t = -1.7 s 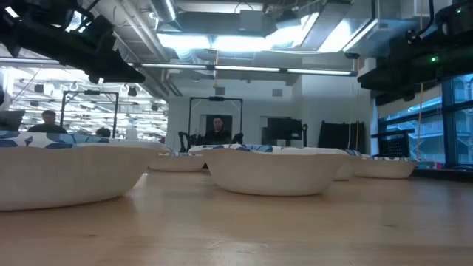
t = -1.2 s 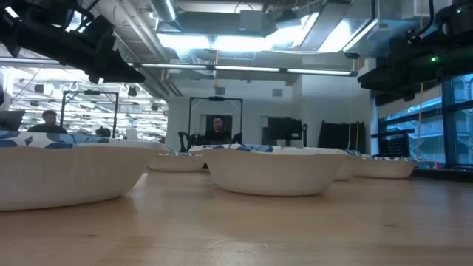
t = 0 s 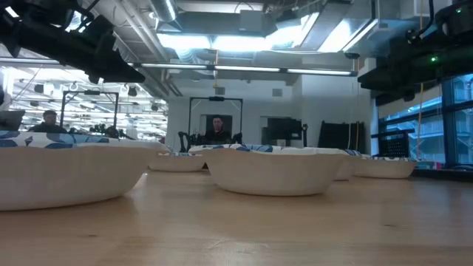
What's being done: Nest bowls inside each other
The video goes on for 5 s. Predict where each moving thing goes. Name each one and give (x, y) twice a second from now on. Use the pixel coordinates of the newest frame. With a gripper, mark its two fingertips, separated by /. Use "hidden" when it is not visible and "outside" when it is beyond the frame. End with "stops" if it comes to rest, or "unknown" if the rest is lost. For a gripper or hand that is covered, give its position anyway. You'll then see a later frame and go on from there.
robot's right gripper: (357, 81)/(360, 86) (357, 81)/(360, 86) (357, 80)/(360, 85) (361, 84)/(363, 90) (366, 50)/(369, 54) (376, 84)/(380, 85) (395, 118)/(401, 118) (398, 134)/(406, 135) (403, 140)/(410, 140) (410, 146)/(418, 144) (409, 146)/(417, 144)

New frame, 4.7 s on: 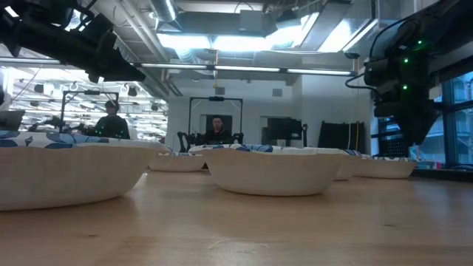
blue-patterned paper bowl: (384, 167) (384, 167) (384, 167) (384, 167) (384, 167) (384, 167) (393, 161) (402, 156) stops
robot's right gripper: (410, 146)/(417, 144) (406, 146)/(414, 145) (410, 152)/(418, 151) (416, 160)/(424, 159) (416, 160)/(424, 159) (414, 160)/(423, 160) (418, 165)/(426, 164) (422, 166)/(424, 165) (422, 166)/(424, 165) (421, 165)/(424, 165) (418, 165)/(429, 165)

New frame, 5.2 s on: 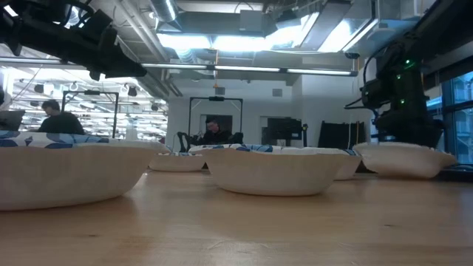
blue-patterned paper bowl: (404, 160) (406, 164) (407, 168) (407, 168) (407, 168) (408, 167) (405, 160) (399, 151) (375, 129) (355, 135) (334, 142)
robot's right gripper: (413, 161)/(427, 161) (412, 153)/(426, 151) (413, 157)/(427, 155) (417, 162)/(431, 159) (421, 166)/(434, 164) (426, 165)/(428, 165) (427, 165)/(427, 165) (418, 139)/(418, 139) (395, 121)/(396, 121) (357, 118)/(358, 119) (343, 137)/(343, 137)

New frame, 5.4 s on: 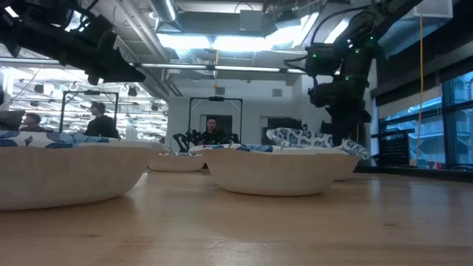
blue-patterned paper bowl: (318, 148) (318, 154) (318, 161) stops
robot's left gripper: (144, 80)/(145, 79) (144, 80)/(145, 79) (144, 80)/(145, 79) (145, 80)/(146, 78) (145, 79)/(146, 78) (146, 78)/(147, 77) (145, 81)/(146, 79) (139, 95)/(139, 93) stops
robot's right gripper: (335, 145)/(335, 146) (329, 144)/(333, 146) (287, 109)/(291, 113) (285, 101)/(288, 106) (289, 85)/(288, 94) (323, 54)/(315, 69) (320, 44)/(311, 62) (333, 102)/(320, 118) (341, 126)/(326, 139) (324, 132)/(314, 142) (329, 133)/(318, 144)

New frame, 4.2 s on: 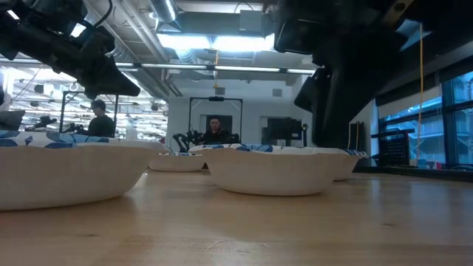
blue-patterned paper bowl: (274, 170) (274, 170) (274, 170) (292, 170) (299, 171) (299, 171) (298, 170) (296, 168) (295, 167) (289, 155) (271, 156)
robot's right gripper: (329, 131)/(317, 142) (325, 132)/(314, 142) (336, 140)/(324, 150) (338, 146)/(326, 156) (326, 129)/(315, 146) (328, 122)/(310, 152) (345, 138)/(319, 156) (353, 187)/(327, 189) (340, 186)/(329, 187) (338, 176)/(328, 177) (282, 124)/(278, 126)

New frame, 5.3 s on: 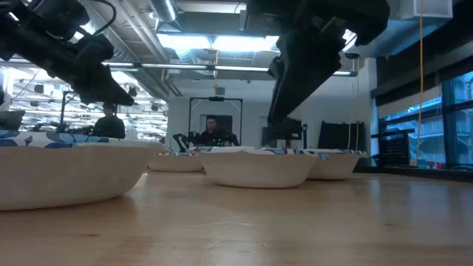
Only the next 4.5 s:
blue-patterned paper bowl: (319, 163) (321, 158) (324, 154) (322, 157) (319, 163) (319, 163) (319, 163) (318, 163) (314, 163) (310, 164)
blue-patterned paper bowl: (256, 167) (259, 162) (259, 159) (254, 162) (246, 167) (246, 167) (246, 166) (245, 166) (237, 163) (218, 133)
blue-patterned paper bowl: (319, 166) (321, 160) (324, 156) (322, 159) (319, 165) (319, 165) (319, 165) (318, 165) (314, 165) (310, 166)
robot's right gripper: (276, 120)/(273, 122) (282, 124)/(277, 127) (289, 156)/(279, 157) (290, 154)/(277, 155) (271, 130)/(260, 131) (281, 159)/(268, 154) (275, 158)/(269, 156) (271, 157)/(270, 157) (268, 156)/(268, 156) (233, 107)/(233, 107)

